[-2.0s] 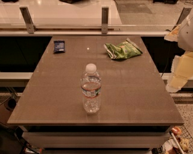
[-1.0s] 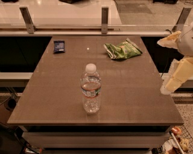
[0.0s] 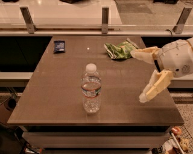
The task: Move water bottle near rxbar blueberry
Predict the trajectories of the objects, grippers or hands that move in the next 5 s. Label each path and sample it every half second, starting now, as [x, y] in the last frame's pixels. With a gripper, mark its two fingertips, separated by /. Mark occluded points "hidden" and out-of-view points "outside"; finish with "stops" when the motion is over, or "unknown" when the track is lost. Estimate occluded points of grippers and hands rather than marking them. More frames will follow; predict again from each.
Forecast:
clear plastic water bottle: [91, 89] [91, 89] [91, 89] [91, 89] [91, 89] [91, 89] [91, 89] [90, 90] [89, 91] [88, 92] [89, 77]
robot gripper: [131, 53]/[142, 100] [121, 56]/[127, 101] [113, 59]/[116, 104] [110, 60]/[113, 109] [107, 61]/[108, 112] [99, 64]/[98, 112] [93, 68]/[91, 110] [89, 76]/[86, 99] [88, 78]/[84, 97] [87, 79]/[83, 98] [89, 65]/[84, 83]

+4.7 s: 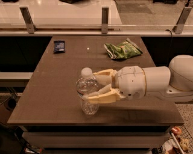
clear plastic water bottle: [88, 92] [90, 70] [90, 46] [88, 23] [87, 14] [86, 14] [84, 14] [83, 17] [81, 23] [80, 28] [79, 32]
robot gripper: [87, 79]/[83, 98] [90, 58]/[85, 75] [89, 36]/[84, 48] [85, 15]/[79, 24] [84, 8]/[78, 16] [82, 8]/[76, 15] [81, 8]/[75, 14] [79, 10]/[74, 16] [78, 16]/[73, 22] [77, 21]/[72, 26] [76, 25]/[72, 31]

